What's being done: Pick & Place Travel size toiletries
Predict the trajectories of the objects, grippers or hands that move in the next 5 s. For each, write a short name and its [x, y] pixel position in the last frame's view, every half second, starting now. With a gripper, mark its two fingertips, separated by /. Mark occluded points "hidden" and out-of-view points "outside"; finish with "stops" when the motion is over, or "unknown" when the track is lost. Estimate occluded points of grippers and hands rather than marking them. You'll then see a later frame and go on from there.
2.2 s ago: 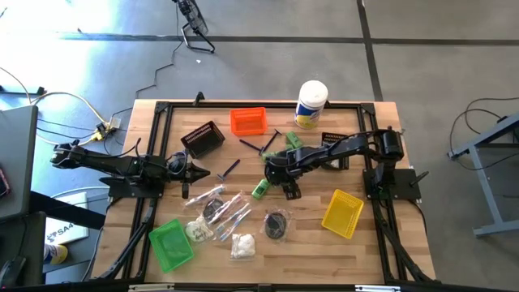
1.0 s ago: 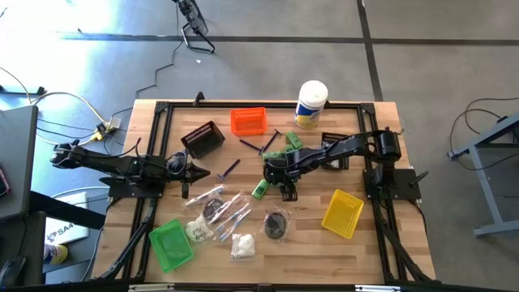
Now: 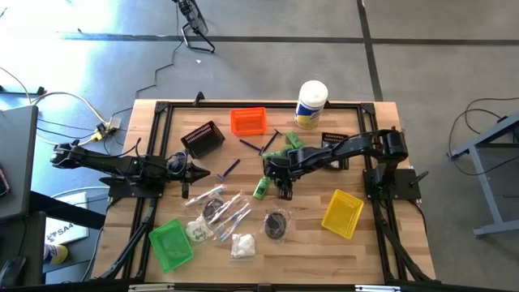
small green bottle: hidden hidden [293, 165] [303, 175] [317, 189] [328, 195] [336, 200] [339, 205] [339, 206] stops
robot's right gripper: [279, 185]/[280, 177] [280, 173]/[284, 167] [290, 171]/[294, 166] [305, 183]/[309, 178] [320, 196]/[326, 191] [332, 198]/[339, 195] [335, 202]/[342, 199] [340, 211]/[347, 209] [337, 213]/[344, 211] stops

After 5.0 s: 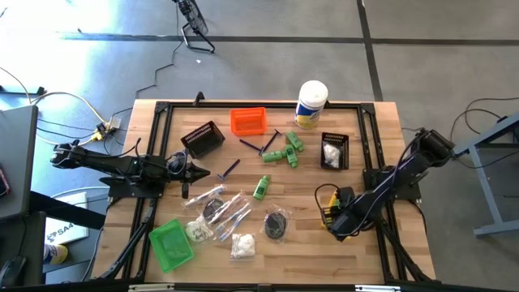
robot's left gripper: [210, 174]/[210, 174] [210, 174]/[210, 174] [210, 174]/[210, 174] [210, 174]/[210, 174] [210, 174]/[210, 174] [210, 174]/[210, 174] [210, 174]/[210, 174] [211, 169]/[211, 169] [216, 164]/[216, 164] [227, 167]/[227, 167] [231, 170]/[231, 170]
robot's right gripper: [336, 213]/[344, 212] [336, 213]/[348, 211] [339, 211]/[347, 209] [327, 192]/[330, 190] [305, 181]/[308, 178] [297, 165]/[298, 162] [292, 151]/[294, 148] [292, 142]/[295, 139] [292, 139]/[295, 136] [293, 135]/[295, 131] [293, 132]/[295, 128]

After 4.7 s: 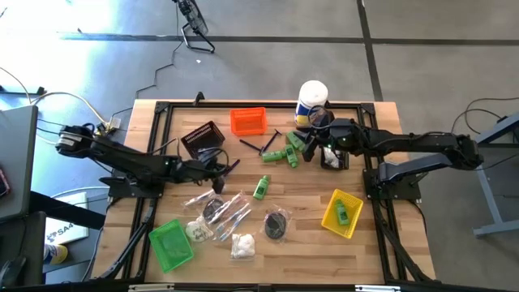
robot's left gripper: [231, 168]/[231, 168] [231, 170]/[231, 170] [231, 171]/[231, 171] [231, 172]/[231, 172] [230, 174]/[231, 175] stops

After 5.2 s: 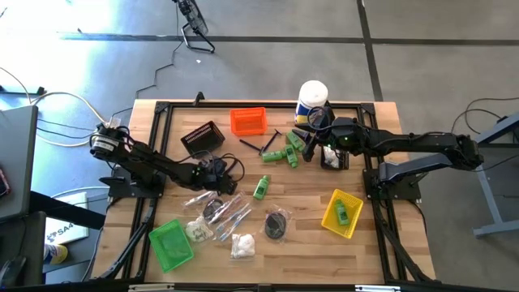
blue disposable razor: [229, 170] [229, 170] [229, 170] [230, 170] [230, 170] [231, 165] [232, 155] [231, 142] [229, 135] hidden hidden
robot's left gripper: [225, 172]/[232, 177] [227, 173]/[231, 176] [227, 174]/[231, 176] [227, 174]/[230, 176] [229, 176]/[230, 177] [231, 173]/[232, 174] [230, 156]/[230, 157] [231, 148]/[231, 149] [227, 136]/[227, 137] [223, 131]/[224, 132] [204, 134]/[205, 134]
robot's right gripper: [292, 130]/[294, 126] [292, 130]/[294, 126] [291, 127]/[293, 123] [291, 127]/[293, 123] [291, 127]/[293, 123] [291, 127]/[293, 123] [289, 126]/[291, 122] [282, 127]/[283, 122] [275, 131]/[276, 126] stops

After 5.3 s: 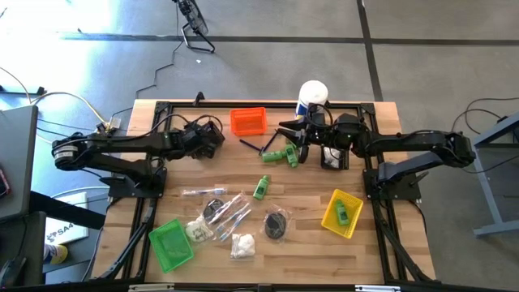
robot's left gripper: [202, 139]/[203, 139] [201, 140]/[204, 142] [205, 140]/[210, 142] [216, 139]/[217, 139] [227, 155]/[227, 155] [226, 177]/[226, 177] [211, 197]/[211, 197] [197, 194]/[197, 194] [191, 191]/[193, 195] [189, 188]/[193, 200] [191, 186]/[194, 197]

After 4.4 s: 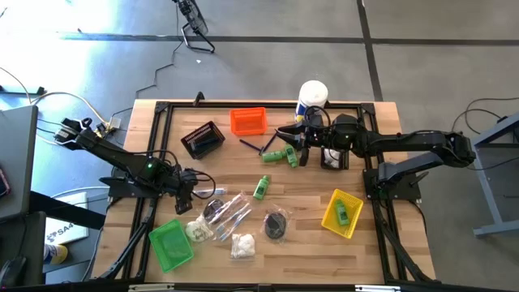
toothbrush in clear wrapper: [204, 191] [204, 191] [204, 191] [204, 191] [204, 191] [204, 189] [202, 184] [205, 185] [212, 180] [221, 159] [224, 146]
robot's left gripper: [189, 188]/[193, 200] [191, 186]/[195, 197] [189, 187]/[193, 197] [189, 188]/[192, 198] [188, 187]/[191, 197] [188, 190]/[190, 194] [189, 193]/[189, 194] [192, 195]/[192, 196] [201, 189]/[201, 190] [216, 171]/[216, 172] [222, 157]/[222, 158]

